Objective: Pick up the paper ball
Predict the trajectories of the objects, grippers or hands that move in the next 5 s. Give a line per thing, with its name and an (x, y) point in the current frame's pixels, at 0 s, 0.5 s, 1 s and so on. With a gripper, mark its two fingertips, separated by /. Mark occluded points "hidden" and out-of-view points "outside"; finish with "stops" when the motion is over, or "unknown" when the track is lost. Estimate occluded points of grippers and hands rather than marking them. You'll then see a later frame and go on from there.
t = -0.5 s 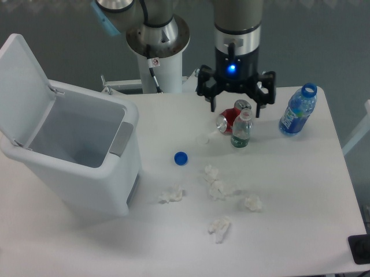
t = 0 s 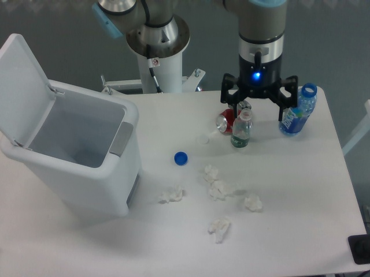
gripper: (279, 117)/(238, 114) (282, 123)/(243, 122) (283, 137)/(246, 137) (291, 165)/(256, 172) (279, 187)/(244, 191) (257, 203)/(223, 204) (248, 212)/(216, 211) (243, 221)/(212, 217) (240, 225)/(209, 220) stops

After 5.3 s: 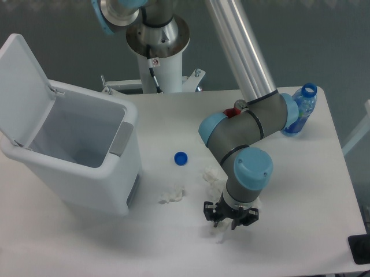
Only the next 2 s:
crumpled white paper ball: (220, 229) (222, 230) (228, 212) (233, 194) (236, 184)
gripper: (234, 226)/(215, 223) (222, 225)/(222, 225) (226, 221)/(226, 221) (231, 200)/(231, 200) (237, 169)/(237, 169)

